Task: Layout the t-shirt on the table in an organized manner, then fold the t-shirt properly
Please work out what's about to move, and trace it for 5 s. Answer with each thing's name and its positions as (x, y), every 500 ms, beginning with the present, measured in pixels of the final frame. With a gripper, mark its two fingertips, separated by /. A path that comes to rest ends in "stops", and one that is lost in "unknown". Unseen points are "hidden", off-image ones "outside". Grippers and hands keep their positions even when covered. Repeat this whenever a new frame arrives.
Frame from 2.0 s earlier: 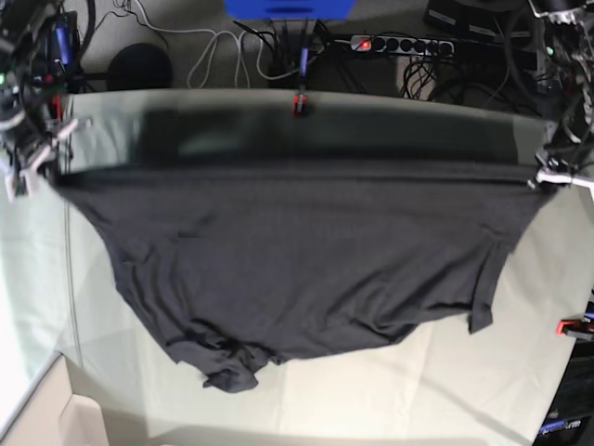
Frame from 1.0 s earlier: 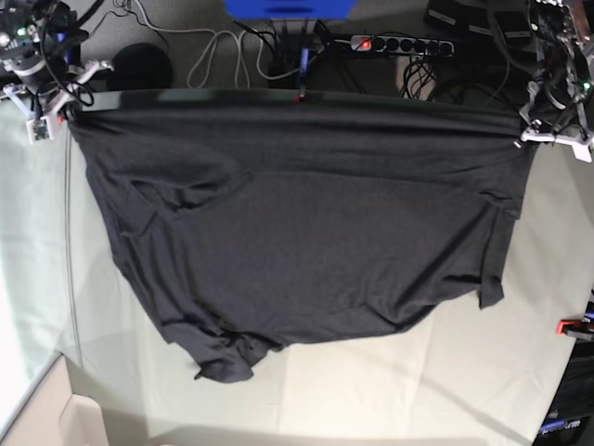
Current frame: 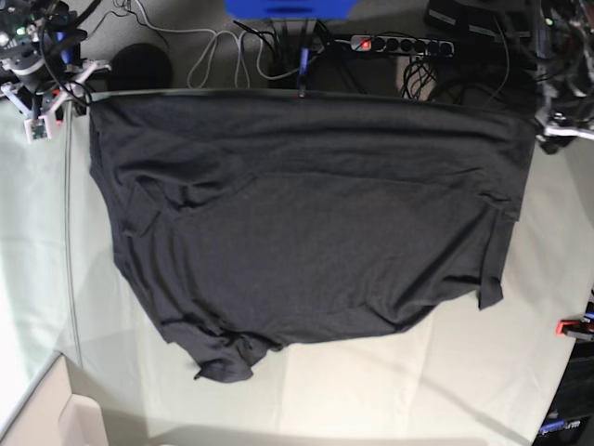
robot's left gripper: (558, 138)/(545, 150) (567, 246)/(553, 260) (515, 297)/(498, 308) (485, 304)/(465, 311) (495, 285)/(475, 291) (505, 278)/(485, 284) (506, 265)/(487, 271) (495, 267)/(492, 268) stops
robot's right gripper: (80, 109)/(61, 112) (80, 115)/(61, 119) (79, 114)/(60, 117) (79, 113)/(60, 117) (79, 122)/(60, 126) (77, 144)/(57, 147) (96, 243)/(78, 245) (144, 301)/(127, 303) (155, 277)/(139, 278) (147, 275)/(146, 275) (148, 281)/(127, 285)

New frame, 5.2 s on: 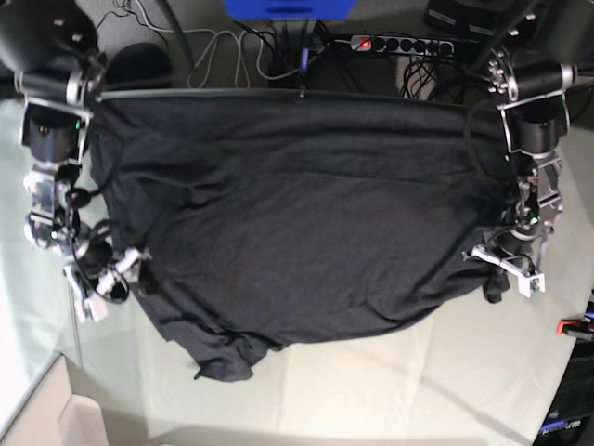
dark grey t-shirt: (292, 218) (292, 218) (292, 218) (291, 216) (285, 205) (285, 198) (285, 198) (285, 198) (285, 198) (281, 194) (280, 193)
robot's left gripper: (496, 267)/(494, 268) (497, 267)/(495, 267) (496, 268)/(494, 268) (503, 282)/(500, 282) (502, 272)/(500, 273) (500, 234)/(487, 237) (540, 256)/(515, 270) (497, 274)/(470, 285) (492, 259)/(489, 260) (511, 231)/(508, 233) (499, 189)/(483, 196)
robot's right gripper: (151, 287)/(124, 291) (145, 287)/(119, 285) (130, 285)/(129, 285) (94, 278)/(93, 278) (67, 250)/(66, 250) (76, 219)/(74, 219) (76, 219)/(75, 219) (80, 217)/(79, 217) (80, 217)/(79, 217) (81, 219)/(80, 218) (97, 219)/(95, 219)

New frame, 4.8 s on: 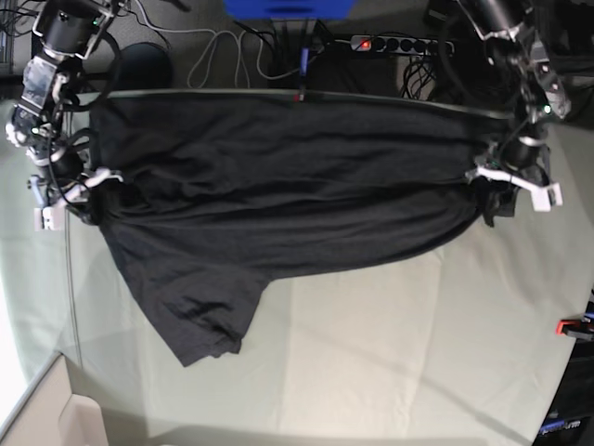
robot's left gripper: (497, 203)/(483, 208) (477, 195)/(457, 196) (502, 245)/(482, 249) (516, 245)/(499, 255) (500, 228)/(483, 238) (487, 224)/(485, 225) (507, 265)/(505, 266) (536, 315)/(534, 317) (529, 303)/(527, 305) stops
robot's right gripper: (96, 219)/(95, 219) (99, 220)/(97, 220) (98, 221)/(97, 221) (98, 222)/(97, 222) (97, 221)/(96, 221) (98, 221)/(96, 221) (107, 234)/(88, 236) (120, 294)/(96, 290) (160, 274)/(136, 276) (140, 278)/(117, 277) (137, 264)/(118, 262)

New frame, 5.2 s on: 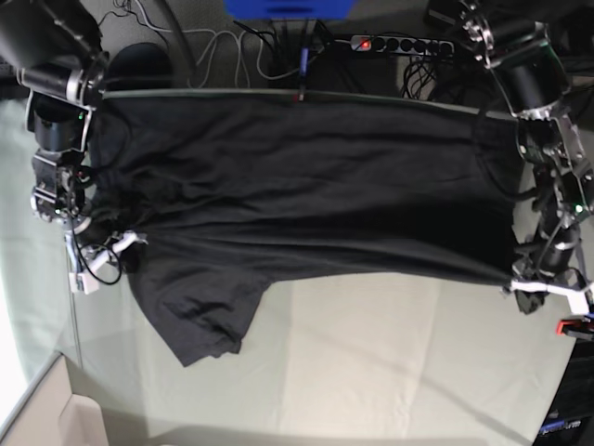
dark grey t-shirt: (291, 198) (302, 219) (300, 218) (295, 208) (290, 195) (286, 184) (283, 177) stops
robot's left gripper: (528, 307)/(526, 308) (522, 340)/(520, 342) (524, 347)/(523, 349) (519, 327)/(518, 329) (523, 288)/(521, 289) (518, 251)/(516, 252) (517, 215)/(515, 216) (519, 202)/(508, 210) (522, 201)/(500, 216) stops
robot's right gripper: (135, 263)/(133, 263) (114, 339)/(113, 339) (99, 343)/(97, 343) (112, 299)/(110, 299) (109, 234)/(107, 235) (91, 191)/(89, 191) (94, 169)/(92, 170) (107, 155)/(94, 156) (75, 207)/(53, 207) (122, 268)/(103, 268) (137, 262)/(121, 261)

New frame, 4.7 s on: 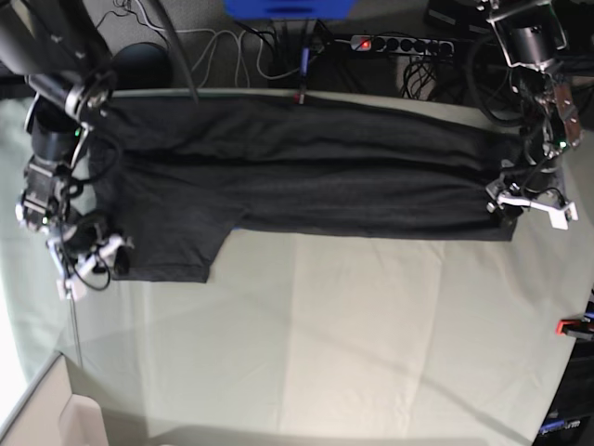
dark grey t-shirt: (283, 176) (284, 176) (288, 173) (293, 171) (297, 169) (297, 169) (297, 169) (295, 169) (293, 169) (291, 169) (258, 167)
robot's left gripper: (521, 201)/(498, 217) (521, 201)/(498, 217) (521, 202)/(497, 218) (521, 203)/(498, 220) (522, 205)/(499, 221) (526, 202)/(497, 223) (525, 202)/(496, 223) (518, 192)/(489, 212) (501, 199)/(497, 201) (495, 219)/(492, 221) (362, 214)/(358, 214)
robot's right gripper: (125, 268)/(106, 267) (132, 259)/(130, 258) (90, 256)/(88, 256) (114, 179)/(112, 179) (114, 155)/(113, 155) (107, 143)/(82, 142) (90, 155)/(64, 151) (104, 162)/(77, 160) (120, 162)/(93, 162) (126, 164)/(99, 165) (125, 164)/(98, 165)

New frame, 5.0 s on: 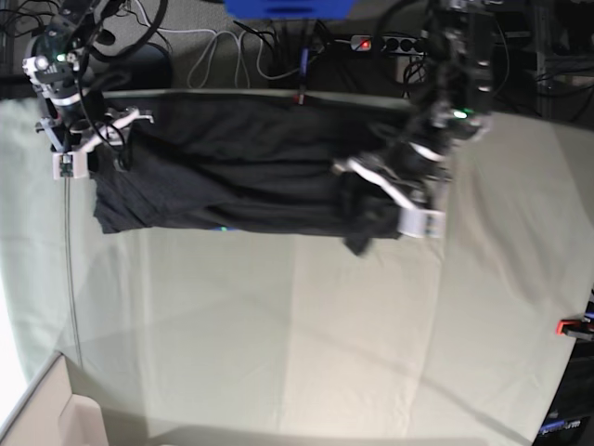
dark grey t-shirt: (258, 167) (247, 164) (242, 164) (240, 164) (239, 164) (239, 164) (239, 164) (239, 164) (240, 164) (252, 165) (272, 167)
robot's left gripper: (362, 214)/(358, 214) (298, 205)/(293, 203) (272, 206)/(267, 204) (276, 221)/(247, 209) (342, 217)/(312, 210) (237, 160)/(215, 137) (394, 213)/(365, 200) (498, 224)/(469, 221) (511, 215)/(482, 213) (530, 213)/(502, 214) (553, 198)/(525, 200)
robot's right gripper: (125, 164)/(98, 165) (125, 164)/(98, 164) (124, 164)/(96, 164) (120, 164)/(92, 165) (123, 166)/(95, 166) (117, 171)/(90, 172) (114, 182)/(86, 180) (110, 161)/(85, 157) (124, 167)/(99, 163) (128, 163)/(123, 162) (121, 181)/(115, 181)

